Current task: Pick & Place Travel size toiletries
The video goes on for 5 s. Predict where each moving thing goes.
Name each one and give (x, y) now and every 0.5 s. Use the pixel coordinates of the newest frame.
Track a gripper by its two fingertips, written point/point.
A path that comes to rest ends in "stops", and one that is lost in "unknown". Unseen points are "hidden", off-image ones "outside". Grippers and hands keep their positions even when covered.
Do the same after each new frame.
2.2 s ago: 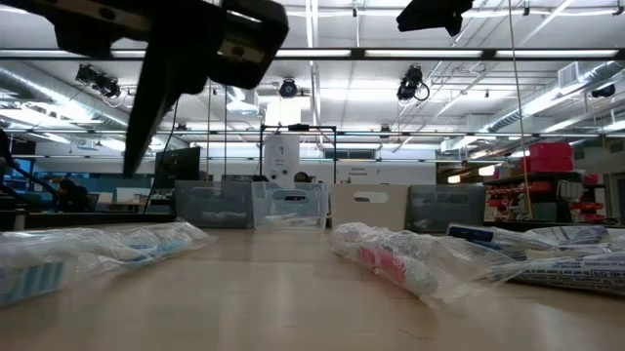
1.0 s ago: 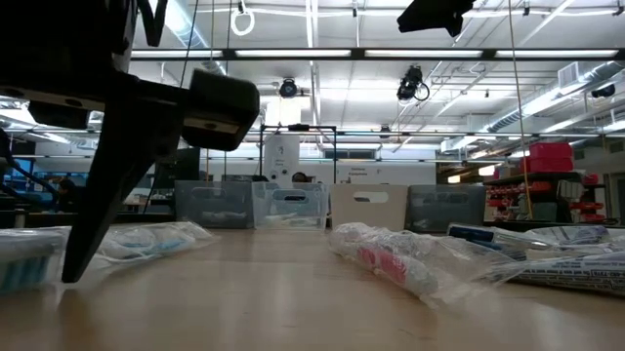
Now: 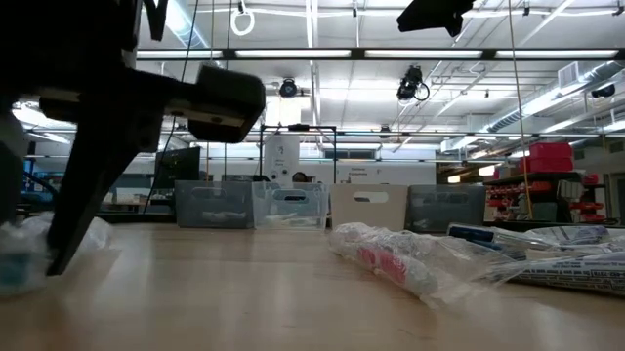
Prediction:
blue toothbrush in clear wrapper: (47, 250) (93, 127) (207, 79) (251, 35) (286, 40) (304, 34) (297, 57) (287, 90) (284, 119) (282, 148) (283, 173)
robot's left gripper: (44, 265)/outside (110, 128)/(71, 123) (235, 62)/(211, 56) (293, 21)/(280, 13) (332, 32)/(327, 28) (340, 14)/(340, 11) (328, 38)/(331, 34) (311, 74)/(316, 71) (307, 118)/(312, 116) (298, 137)/(303, 136) (296, 149)/(303, 146)
robot's right gripper: (399, 12)/(400, 18) (399, 12)/(400, 18) (399, 12)/(400, 18) outside outside outside outside outside outside outside outside

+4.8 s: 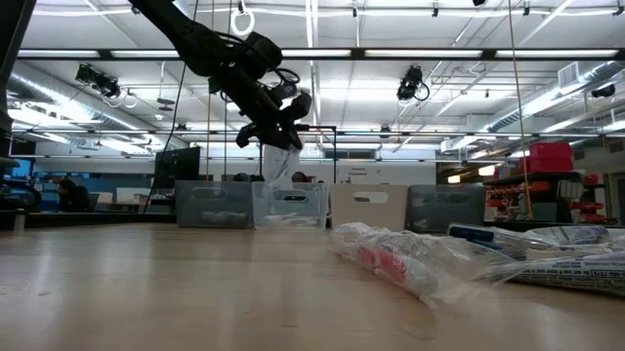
blue toothbrush in clear wrapper: (280, 166) (293, 195) (296, 202) stops
robot's left gripper: (295, 148)/(301, 146) (294, 151)/(306, 145) (301, 135)/(312, 126) (305, 79)/(308, 75) (312, 33)/(313, 32) outside outside outside outside outside outside
robot's right gripper: outside outside outside outside outside outside outside outside outside (501, 64)/(501, 64) (518, 115)/(515, 119)

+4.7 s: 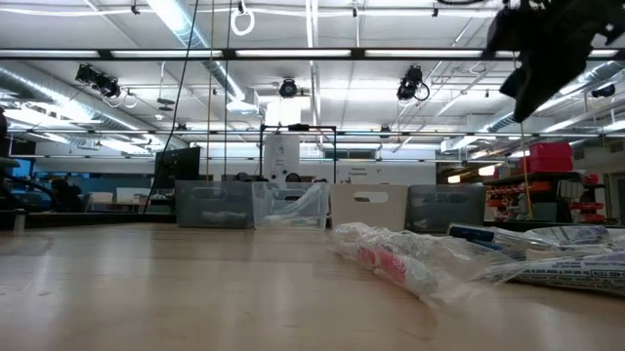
small white and purple toothpaste tube: (565, 237) (565, 237) (565, 237) (565, 237) (565, 237) (561, 227) (549, 203) (537, 178) (476, 116) (421, 67) (388, 31)
robot's right gripper: (521, 105)/(520, 105) (524, 125)/(514, 134) (563, 163)/(533, 172) (565, 204)/(537, 207) (592, 239)/(561, 236) (588, 234)/(569, 232) (589, 230)/(580, 230) (553, 180)/(545, 183) (468, 98)/(464, 105) (418, 59)/(416, 66) (376, 9)/(376, 17)

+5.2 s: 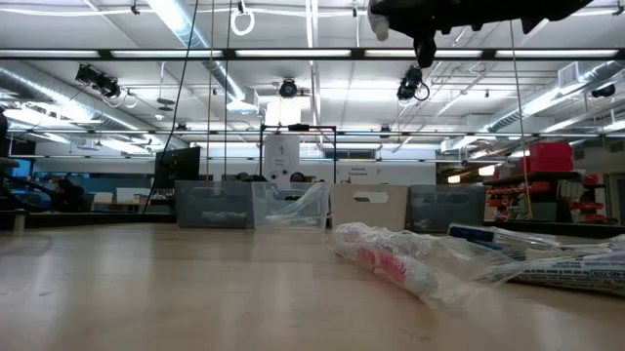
small white and purple toothpaste tube: (378, 16) (366, 11) (354, 7) (343, 2) (336, 0) (330, 1) (327, 3) stops
robot's right gripper: outside/(370, 7) outside outside outside outside outside outside outside outside stops

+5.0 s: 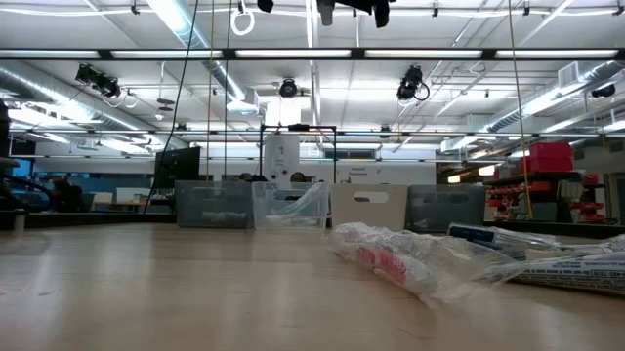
small white and purple toothpaste tube: (325, 5) (309, 3) (286, 10) (264, 42) (247, 84) (228, 124) (224, 153) (221, 203) (221, 214) stops
robot's left gripper: outside outside outside (278, 34)/(279, 33) (260, 73)/(260, 72) (246, 117)/(246, 117) (242, 146)/(244, 146) (238, 147)/(247, 145) (247, 105)/(255, 98) (265, 43)/(266, 39) outside

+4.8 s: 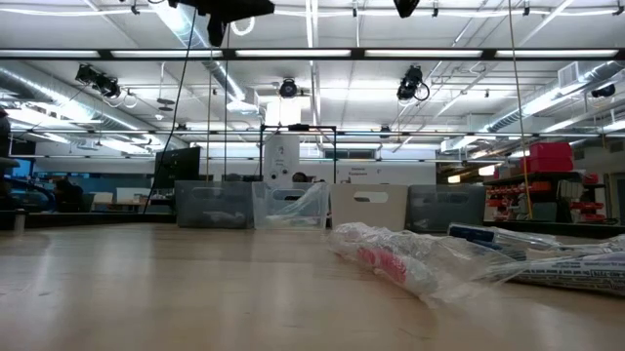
robot's left gripper: (273, 9)/(273, 8) outside outside outside outside (324, 0)/outside (344, 0)/outside outside outside outside outside
robot's right gripper: outside outside outside outside outside outside outside outside outside (364, 31)/(352, 36) (369, 77)/(329, 85)

